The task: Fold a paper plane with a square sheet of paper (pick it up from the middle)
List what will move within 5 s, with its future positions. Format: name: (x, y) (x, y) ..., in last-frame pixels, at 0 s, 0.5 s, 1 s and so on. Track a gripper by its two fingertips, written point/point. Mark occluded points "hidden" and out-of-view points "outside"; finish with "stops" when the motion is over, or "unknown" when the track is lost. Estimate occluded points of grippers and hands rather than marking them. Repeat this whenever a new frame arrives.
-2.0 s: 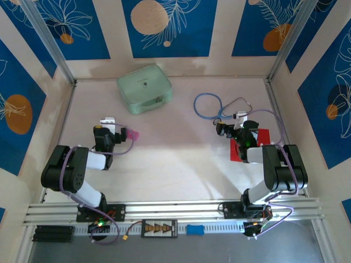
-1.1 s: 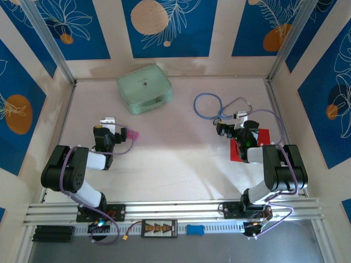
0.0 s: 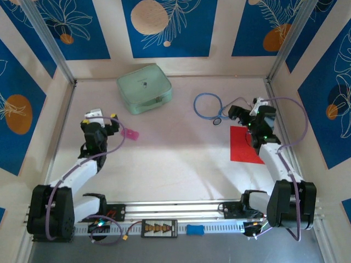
red square paper: (251, 145) (251, 145) (251, 145) (248, 146) (247, 147) (244, 148) (227, 152) (197, 162) (178, 163) (172, 164) (172, 164)
robot's left gripper: (90, 120)/(111, 116) (102, 130)/(119, 122) (115, 136)/(129, 128) (114, 141)/(128, 133) (115, 143)/(129, 134) (118, 142)/(131, 134) (118, 142)/(131, 134) (118, 142)/(131, 135) (118, 143)/(131, 135) (137, 151)/(151, 147) (144, 157)/(159, 155)
robot's right gripper: (234, 108)/(252, 114) (237, 125)/(248, 139) (230, 130)/(241, 143) (220, 139)/(231, 150) (226, 135)/(236, 147) (236, 136)/(247, 148) (217, 143)/(229, 153) (182, 153)/(194, 164) (162, 148)/(174, 161) (186, 141)/(201, 152) (200, 146)/(216, 154)

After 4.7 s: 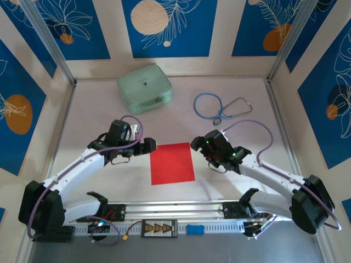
red square paper: (172, 164) (172, 164) (172, 164) (172, 164) (172, 163) (173, 163) (174, 163) (175, 163) (182, 157) (189, 152) (188, 153)
robot's left gripper: (141, 150)/(155, 147) (148, 162)/(164, 161) (162, 157)/(180, 157) (161, 159)/(179, 159) (161, 161)/(178, 160) (162, 161)/(179, 160) (162, 161)/(179, 161) (169, 160)/(178, 160) (177, 156)/(184, 156) (183, 150)/(188, 147) (183, 149)/(187, 147)
robot's right gripper: (195, 144)/(210, 155) (206, 146)/(221, 154) (209, 151)/(222, 159) (205, 152)/(220, 160) (205, 153)/(220, 160) (205, 153)/(220, 161) (205, 154)/(220, 162) (210, 151)/(226, 161) (208, 149)/(224, 157) (204, 144)/(218, 151) (201, 146)/(213, 153)

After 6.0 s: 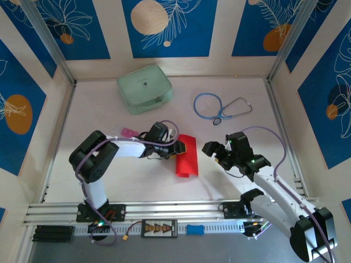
red square paper: (187, 156) (182, 157) (179, 157) (177, 156) (182, 156) (182, 157) stops
robot's left gripper: (178, 154)/(185, 151) (174, 154)/(180, 152) (171, 155)/(177, 153) (169, 154)/(174, 153) (175, 153)/(179, 151) (171, 156)/(178, 153) (168, 155)/(175, 154) stops
robot's right gripper: (204, 150)/(216, 158) (199, 151)/(210, 157) (197, 153)/(205, 159) (196, 154)/(203, 159) stops

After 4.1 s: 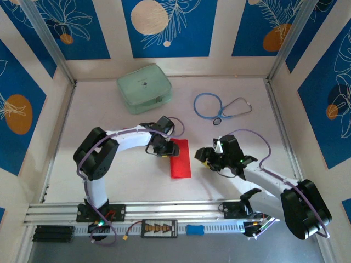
robot's left gripper: (168, 156)/(176, 156) (168, 155)/(177, 156) (168, 155)/(176, 156) (168, 155)/(177, 156) (168, 155)/(176, 156) (168, 155)/(177, 156) (168, 155)/(177, 156) (168, 155)/(177, 156) (170, 150)/(177, 151) (183, 150)/(183, 150) (181, 153)/(181, 153)
robot's right gripper: (195, 156)/(202, 161) (195, 156)/(202, 161) (195, 156)/(203, 161) (195, 156)/(202, 161) (196, 159)/(199, 161) (190, 160)/(191, 160) (184, 157)/(184, 157) (184, 159)/(184, 159) (188, 157)/(188, 157) stops

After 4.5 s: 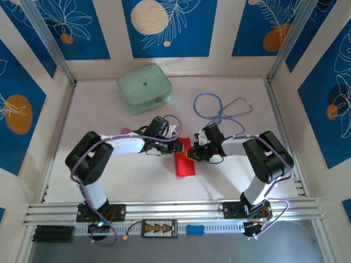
robot's left gripper: (183, 150)/(183, 150) (181, 153)/(181, 153) (177, 158)/(177, 158) (180, 155)/(180, 155) (177, 162)/(177, 162) (180, 163)/(180, 163) (177, 166)/(178, 166) (179, 169)/(180, 168) (178, 170)/(178, 169) (180, 174)/(180, 174) (176, 178)/(177, 178)

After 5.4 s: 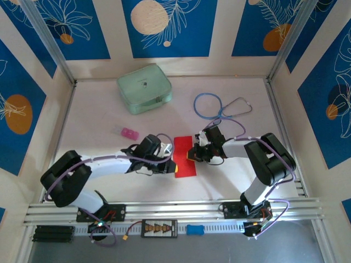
robot's left gripper: (176, 170)/(176, 170) (178, 153)/(178, 153) (177, 156)/(177, 156) (178, 147)/(178, 147) (176, 148)/(176, 148) (175, 144)/(176, 144) (175, 143)/(175, 143) (174, 139)/(174, 139) (171, 135)/(171, 135) (167, 128)/(169, 127) (178, 140)/(179, 140)
robot's right gripper: (188, 158)/(188, 158) (187, 158)/(188, 158) (187, 158)/(188, 158) (187, 158)/(188, 158) (187, 158)/(188, 158) (188, 158)/(188, 158) (188, 158)/(188, 158) (188, 158)/(188, 158) (188, 158)/(188, 158) (188, 157)/(190, 158) (198, 159)/(202, 162)

